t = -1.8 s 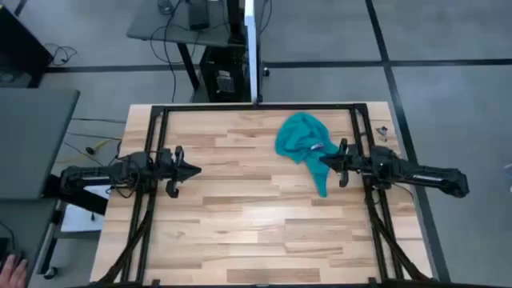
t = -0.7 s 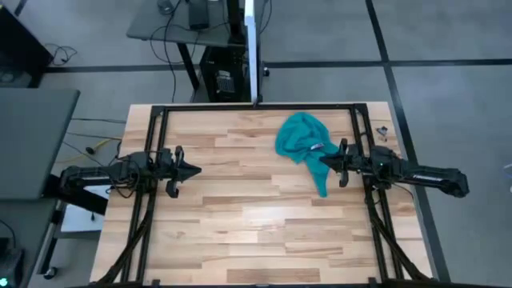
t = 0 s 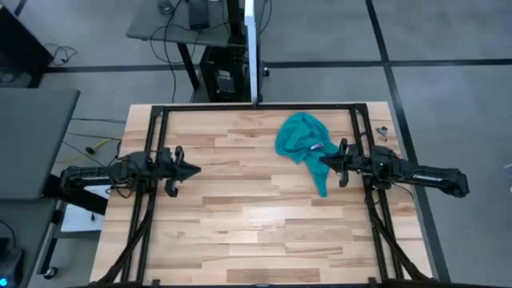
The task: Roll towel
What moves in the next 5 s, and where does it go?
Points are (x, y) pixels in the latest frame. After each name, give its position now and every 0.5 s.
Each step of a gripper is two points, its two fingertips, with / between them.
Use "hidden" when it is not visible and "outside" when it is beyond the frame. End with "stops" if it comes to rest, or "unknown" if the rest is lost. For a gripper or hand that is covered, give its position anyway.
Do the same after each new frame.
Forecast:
teal towel: (306, 146) (306, 146) (306, 146) (306, 146) (306, 146) (306, 146) (306, 146) (306, 146) (305, 148) (302, 153) (300, 158)
robot's left gripper: (201, 170)/(201, 170) (226, 151)/(226, 151) (285, 149)/(285, 150) (289, 153)/(290, 159) (290, 147)/(291, 153) (289, 151)/(289, 157) (289, 151)/(289, 157) (287, 151)/(287, 157) (283, 156)/(283, 156) (276, 159)/(276, 159) (270, 166)/(270, 166)

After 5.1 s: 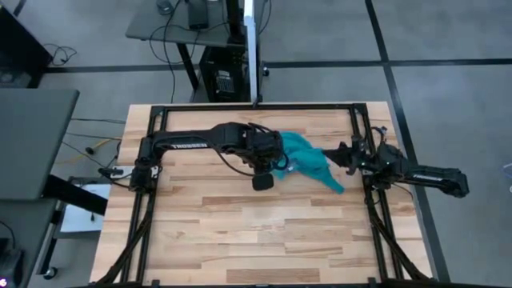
teal towel: (300, 158) (299, 160) (296, 162) (292, 162) (287, 169) (282, 188) (278, 207) (279, 226) stops
robot's left gripper: (270, 167)/(270, 167) (271, 164)/(271, 164) (271, 164)/(271, 164) (264, 162)/(264, 162) (242, 163)/(242, 163) (225, 183)/(225, 183) (216, 231)/(216, 231) (218, 246)/(217, 250) (254, 235)/(255, 240) (274, 242)/(275, 246) (277, 243)/(278, 247)
robot's right gripper: (321, 151)/(321, 151) (307, 171)/(307, 167) (287, 173)/(289, 165) (288, 161)/(289, 156) (295, 160)/(295, 159) (290, 212)/(290, 212) (291, 263)/(291, 263) (295, 279)/(295, 274) (307, 235)/(310, 228) (296, 219)/(301, 214) (291, 218)/(295, 213)

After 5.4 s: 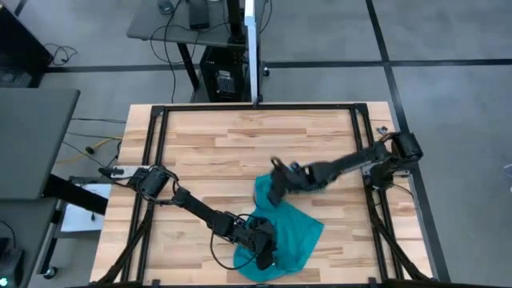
teal towel: (279, 227) (278, 225) (277, 225) (275, 225) (274, 226) (275, 227) (273, 226) (276, 225) (285, 226) (290, 227) (291, 227)
robot's left gripper: (275, 247)/(276, 251) (275, 241)/(276, 245) (270, 225)/(270, 229) (257, 211)/(257, 215) (224, 198)/(225, 202) (257, 201)/(258, 205) (239, 201)/(240, 205) (229, 199)/(230, 203) (242, 209)/(243, 213) (238, 226)/(240, 230) (258, 231)/(259, 235)
robot's right gripper: (269, 186)/(273, 181) (265, 170)/(268, 164) (286, 235)/(287, 228) (288, 243)/(290, 237) (304, 252)/(307, 245) (298, 240)/(300, 233) (300, 239)/(303, 232) (325, 240)/(329, 234) (321, 242)/(322, 235) (314, 265)/(312, 254) (319, 274)/(317, 263)

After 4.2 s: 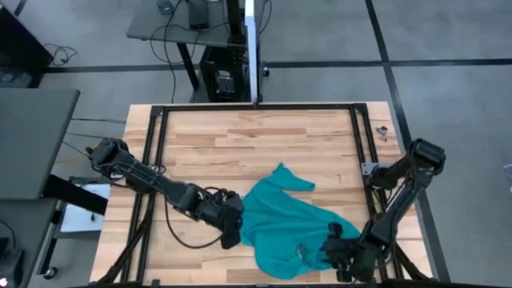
robot's left gripper: (242, 219)/(243, 223) (239, 227)/(241, 231) (264, 234)/(265, 238) (262, 212)/(264, 215) (261, 189)/(263, 193) (262, 188)/(264, 192) (261, 192)/(262, 195) (246, 200)/(247, 203) (236, 195)/(236, 199) (229, 191)/(230, 194) (234, 174)/(235, 177)
robot's right gripper: (319, 260)/(318, 250) (315, 269)/(313, 258) (318, 273)/(316, 262) (310, 271)/(309, 266) outside outside (302, 278)/(298, 264) (308, 236)/(311, 225) (310, 248)/(316, 239) (321, 256)/(327, 247) (296, 211)/(302, 203)

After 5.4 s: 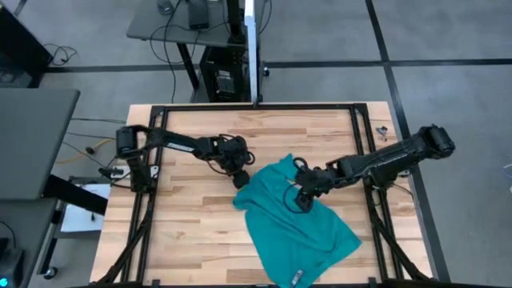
teal towel: (293, 222) (294, 222) (295, 225) (300, 233) (302, 241) stops
robot's left gripper: (246, 179)/(249, 183) (263, 193)/(266, 196) (272, 187)/(272, 187) (278, 225)/(278, 225) (268, 239)/(267, 247) (262, 221)/(261, 230) (256, 222)/(255, 230) (260, 211)/(261, 218) (265, 211)/(264, 222) (264, 217)/(263, 226) (270, 214)/(269, 223)
robot's right gripper: (295, 200)/(300, 192) (301, 199)/(304, 189) (311, 201)/(315, 192) (318, 206)/(321, 198) (315, 218)/(315, 206) (296, 208)/(294, 195) (300, 205)/(299, 200) (304, 193)/(304, 193) (307, 190)/(307, 190) stops

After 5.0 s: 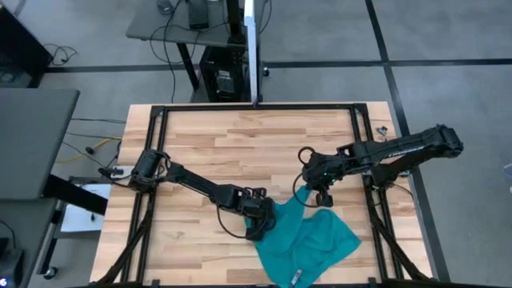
teal towel: (302, 239) (302, 239) (302, 238) (285, 217) (272, 201) (266, 195) (238, 166) (233, 163) (233, 164) stops
robot's left gripper: (270, 214)/(269, 223) (265, 216)/(264, 223) (263, 217)/(263, 217) (254, 186)/(254, 186) (252, 189)/(253, 192) (242, 163)/(242, 163) (184, 119)/(184, 119) (180, 129)/(184, 131) (213, 175)/(216, 179) (216, 193)/(219, 198) (216, 199)/(219, 203)
robot's right gripper: (306, 188)/(306, 188) (306, 187)/(306, 187) (311, 187)/(311, 187) (316, 188)/(316, 188) (314, 188)/(314, 188) (317, 187)/(317, 187) (310, 140)/(310, 140) (306, 125)/(313, 122) (263, 173)/(268, 165) (257, 177)/(264, 172) (257, 186)/(263, 181)

